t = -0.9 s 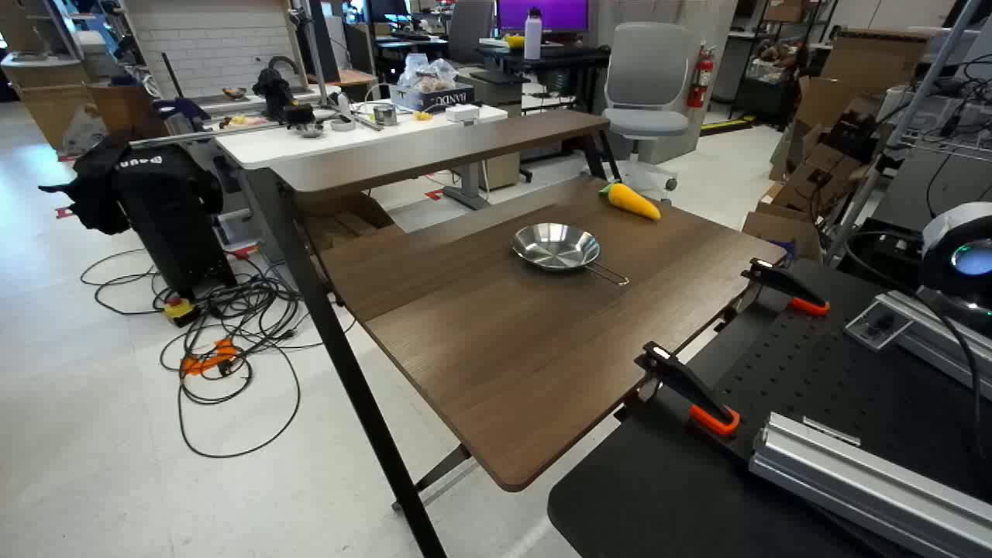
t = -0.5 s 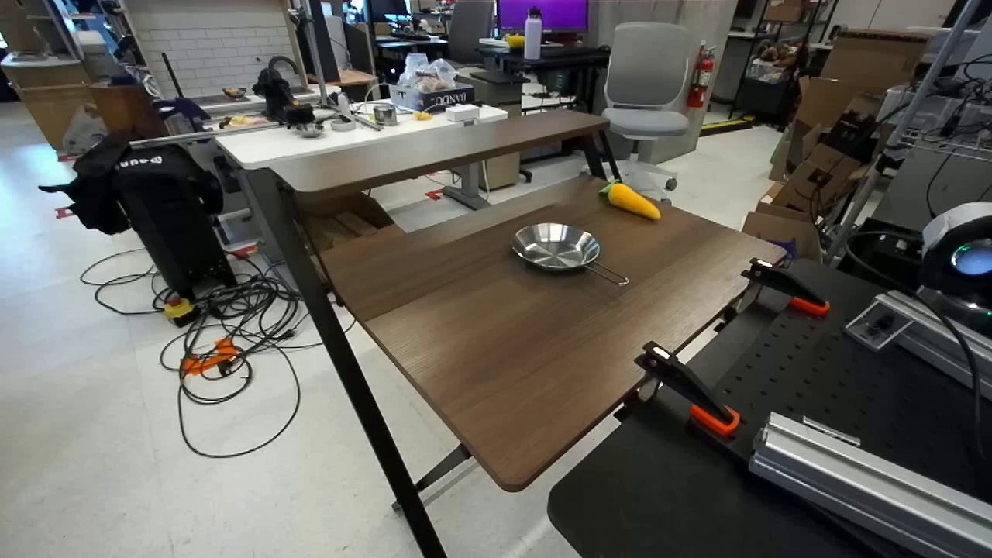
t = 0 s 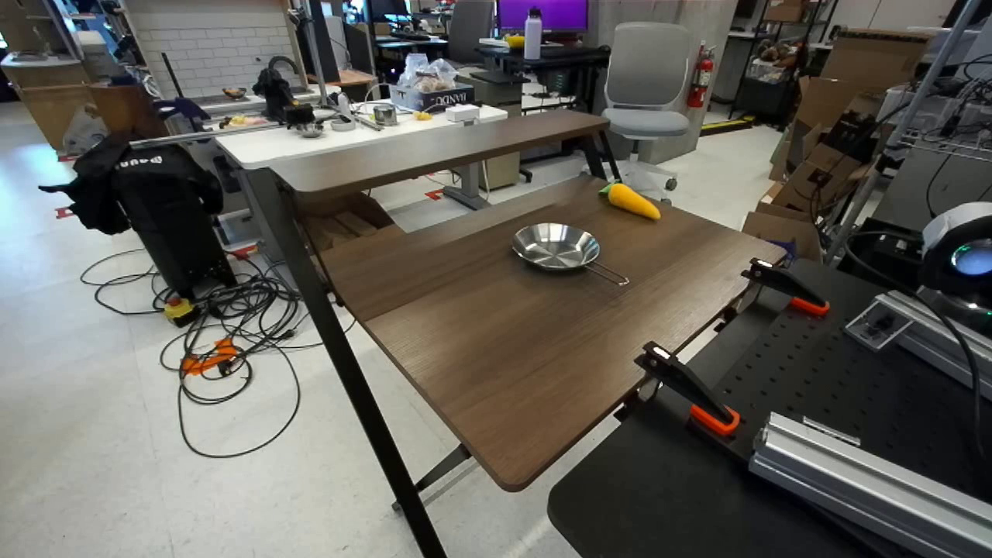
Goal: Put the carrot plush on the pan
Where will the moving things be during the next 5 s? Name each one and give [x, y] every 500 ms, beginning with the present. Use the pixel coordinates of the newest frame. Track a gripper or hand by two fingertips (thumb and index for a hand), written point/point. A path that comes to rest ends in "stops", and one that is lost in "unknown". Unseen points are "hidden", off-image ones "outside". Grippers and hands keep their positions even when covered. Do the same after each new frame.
human hand: outside [964, 16]/[942, 37] [918, 26]/[895, 45] [869, 38]/[843, 53] [825, 59]/[801, 70] [790, 71]/[765, 78] [784, 79]/[760, 85] [792, 86]/[769, 92] [789, 95]/[766, 101] [787, 108]/[763, 115] [796, 100]/[775, 107]
gripper: outside [840, 22]/[794, 33] [795, 97]/[746, 111] [736, 121]/[689, 133] [702, 133]/[658, 146] [672, 161]/[632, 175] [644, 174]/[607, 190] [653, 167]/[618, 183] [654, 176]/[620, 193] [641, 197]/[610, 213] [634, 205]/[621, 213]

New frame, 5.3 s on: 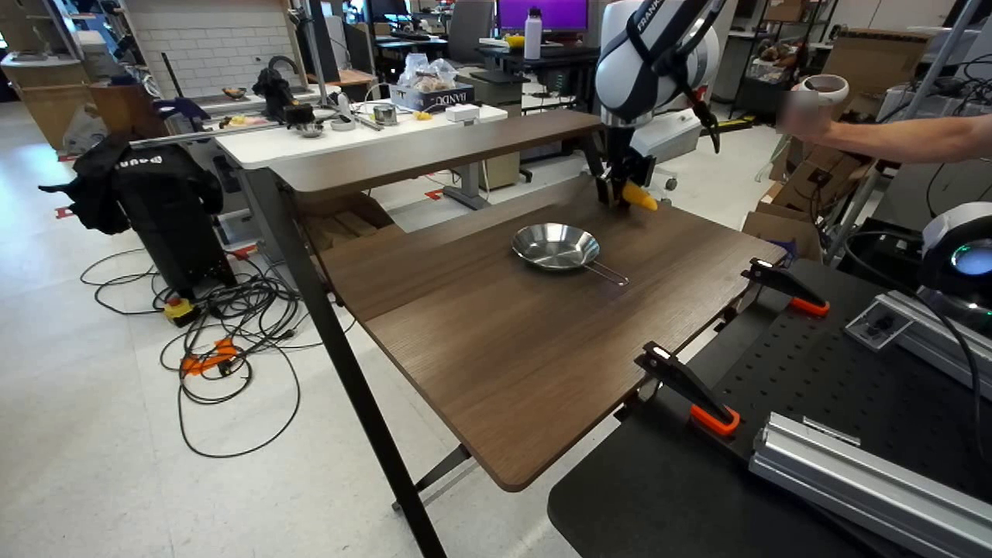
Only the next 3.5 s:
orange carrot plush: [629, 192] [619, 182] [608, 171] [599, 169] [590, 183] [574, 226] [569, 242] [569, 242]
human hand: [804, 90]/[784, 98] [823, 70]/[803, 77] [842, 49]/[821, 56] [851, 39]/[831, 44] [841, 49]/[823, 52] [837, 54]/[820, 55] [872, 30]/[853, 33] [945, 11]/[925, 13]
gripper: [627, 207]/[624, 209] [618, 205]/[615, 207] [602, 185]/[599, 187] [583, 186]/[581, 188] [572, 202]/[569, 205] [584, 203]/[567, 222] [590, 193]/[563, 222] [622, 171]/[591, 198]

